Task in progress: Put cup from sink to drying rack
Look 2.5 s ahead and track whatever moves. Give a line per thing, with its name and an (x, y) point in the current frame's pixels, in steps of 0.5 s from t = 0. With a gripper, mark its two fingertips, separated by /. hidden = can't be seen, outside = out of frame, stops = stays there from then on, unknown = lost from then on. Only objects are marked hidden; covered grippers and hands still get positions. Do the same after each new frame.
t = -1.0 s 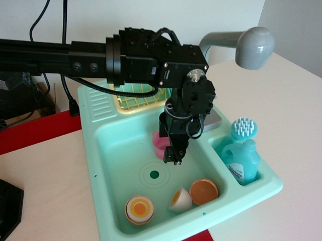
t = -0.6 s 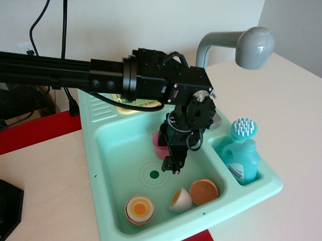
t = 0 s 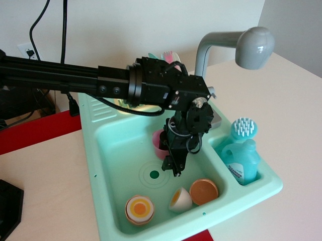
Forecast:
pink plastic cup: (166, 144) (159, 142) (149, 122) (138, 102) (127, 81) (131, 82)
black robot gripper: (170, 169)/(164, 149) (160, 159)/(158, 149) (151, 139)/(148, 129) (142, 119)/(139, 109) (132, 96)/(129, 87) (136, 96)/(134, 87)

